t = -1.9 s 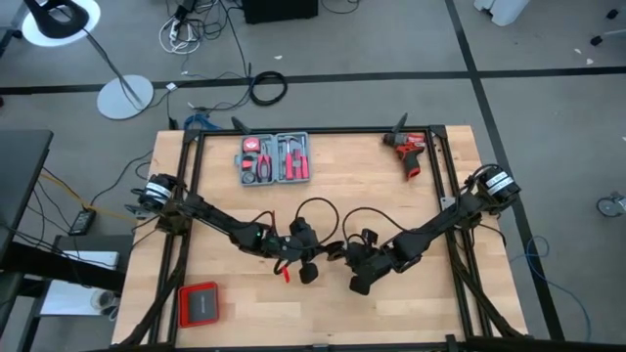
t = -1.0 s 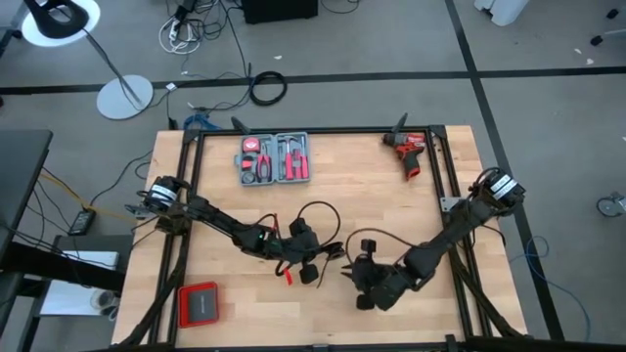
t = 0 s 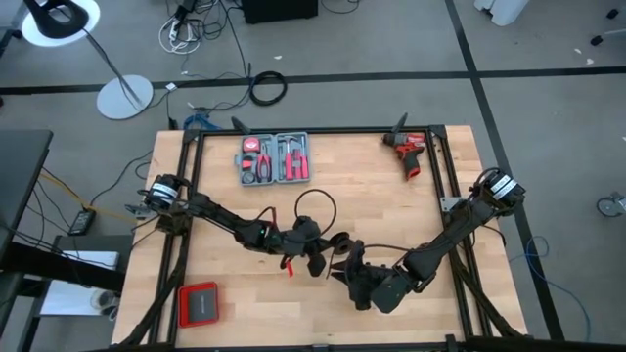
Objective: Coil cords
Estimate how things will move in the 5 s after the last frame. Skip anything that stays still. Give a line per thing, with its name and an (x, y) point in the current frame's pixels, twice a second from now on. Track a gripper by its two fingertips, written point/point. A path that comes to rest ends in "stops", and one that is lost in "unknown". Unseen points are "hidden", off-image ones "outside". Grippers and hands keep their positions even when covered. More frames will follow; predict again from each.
black spool of cord: (341, 244) (342, 244) (343, 243) (345, 243) (349, 242) (349, 244) (347, 247) (342, 256) (335, 256) (331, 245) (329, 235)
robot's left gripper: (333, 245)/(333, 245) (335, 245)/(335, 245) (336, 245)/(336, 245) (337, 244)/(337, 244) (342, 244)/(342, 244) (341, 248)/(341, 248) (341, 251)/(341, 251) (335, 259)/(335, 259) (325, 262)/(325, 262) (324, 243)/(324, 243) (318, 234)/(318, 234)
robot's right gripper: (332, 272)/(331, 266) (331, 274)/(330, 268) (327, 271)/(325, 265) (324, 268)/(324, 268) (337, 264)/(337, 264) (356, 257)/(356, 257) (359, 254)/(359, 254) (356, 267)/(356, 266) (350, 269)/(350, 268) (344, 257)/(344, 256) (340, 247)/(340, 247)

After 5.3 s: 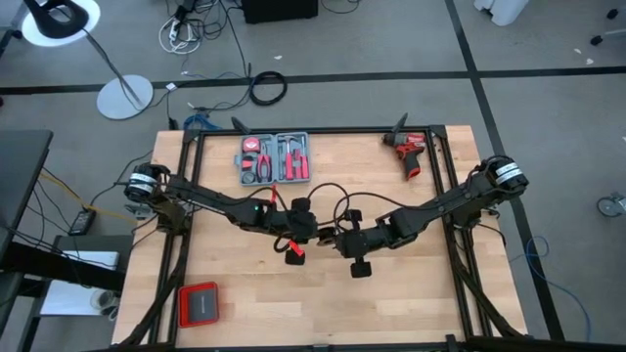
black spool of cord: (329, 236) (331, 237) (333, 238) (343, 228) (353, 216) (355, 211) (355, 210) (355, 209) (356, 211) (356, 213) (355, 217)
robot's left gripper: (317, 235)/(317, 235) (313, 241)/(313, 241) (323, 236)/(323, 236) (339, 226)/(339, 226) (350, 223)/(350, 223) (353, 221)/(353, 221) (354, 222)/(354, 222) (354, 222)/(354, 222) (354, 223)/(354, 223) (354, 221)/(354, 221) (354, 227)/(354, 227)
robot's right gripper: (340, 249)/(339, 248) (345, 258)/(344, 255) (340, 265)/(339, 263) (336, 248)/(336, 246) (337, 237)/(338, 233) (337, 232)/(338, 228) (333, 228)/(333, 225) (328, 228)/(328, 226) (332, 224)/(332, 224) (347, 239)/(347, 239) (358, 241)/(358, 241)

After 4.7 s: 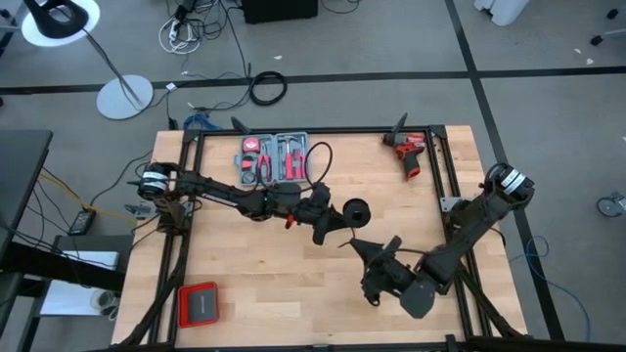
black spool of cord: (356, 213) (355, 219) (354, 228) (353, 235) (351, 236) (351, 232) (351, 225) (350, 221) (349, 210) (348, 198) (351, 214)
robot's left gripper: (354, 223)/(354, 223) (353, 229)/(353, 229) (353, 231)/(353, 231) (350, 238)/(350, 238) (346, 241)/(346, 241) (350, 221)/(350, 221) (352, 217)/(352, 217) (352, 216)/(352, 216) (349, 200)/(349, 200) (347, 185)/(347, 185) (351, 202)/(351, 202)
robot's right gripper: (353, 241)/(353, 241) (358, 240)/(358, 240) (362, 247)/(362, 247) (367, 254)/(367, 254) (366, 259)/(366, 259) (344, 262)/(345, 258) (331, 242)/(333, 239) (330, 241)/(331, 237) (323, 233)/(322, 229) stops

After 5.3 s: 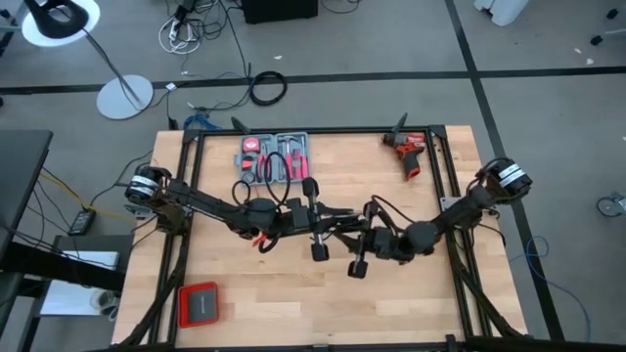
black spool of cord: (352, 223) (353, 225) (352, 224) (352, 223) (348, 225) (341, 234) (337, 241) stops
robot's left gripper: (352, 212)/(352, 212) (355, 214)/(355, 214) (354, 212)/(354, 212) (354, 209)/(354, 209) (354, 210)/(354, 210) (350, 211)/(350, 211) (313, 213)/(313, 213) (315, 223)/(315, 223) (323, 238)/(323, 238) (322, 253)/(322, 255) (307, 245)/(307, 246)
robot's right gripper: (331, 230)/(332, 225) (333, 240)/(334, 233) (328, 236)/(329, 228) (326, 232)/(327, 225) (328, 227)/(328, 226) (331, 224)/(331, 224) (340, 236)/(342, 230) (352, 264)/(352, 258) (353, 242)/(354, 236) (360, 253)/(358, 247) (365, 230)/(365, 224)

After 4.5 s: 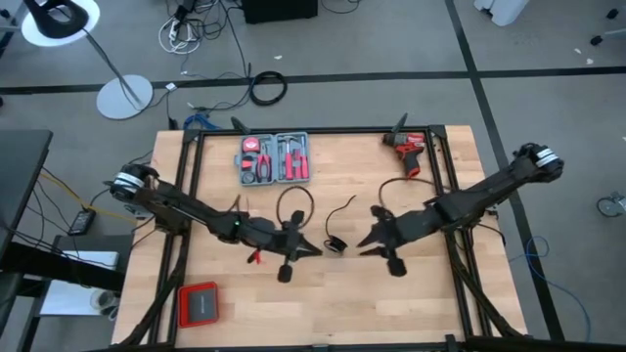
robot's left gripper: (322, 253)/(322, 255) (307, 245)/(307, 246) (316, 249)/(316, 251) (326, 249)/(325, 256) (330, 242)/(329, 250) (333, 244)/(332, 253) (335, 252)/(334, 260) (337, 247)/(336, 256) (335, 242)/(334, 251) stops
robot's right gripper: (360, 253)/(358, 247) (365, 230)/(365, 224) (357, 228)/(358, 222) (353, 225)/(353, 219) (353, 227)/(352, 221) (363, 240)/(362, 235) (356, 251)/(355, 245) (350, 251)/(350, 245) stops

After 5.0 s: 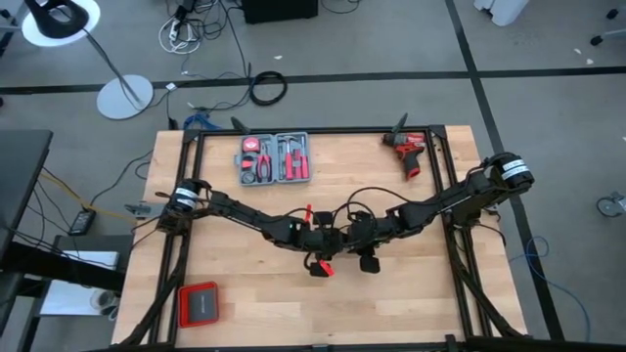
robot's left gripper: (337, 241)/(336, 249) (339, 242)/(339, 243) (329, 247)/(328, 247) (327, 252)/(327, 252) (340, 250)/(340, 250) (338, 239)/(338, 239) (335, 246)/(335, 246) (336, 248)/(336, 248) (341, 250)/(341, 250) (343, 249)/(343, 249) (340, 260)/(340, 260)
robot's right gripper: (348, 252)/(348, 246) (348, 254)/(348, 248) (355, 231)/(355, 226) (351, 222)/(351, 216) (353, 218)/(353, 213) (356, 234)/(356, 227) (352, 237)/(352, 230) (355, 235)/(354, 229) (356, 238)/(355, 231) (362, 240)/(362, 234) (356, 235)/(356, 234)

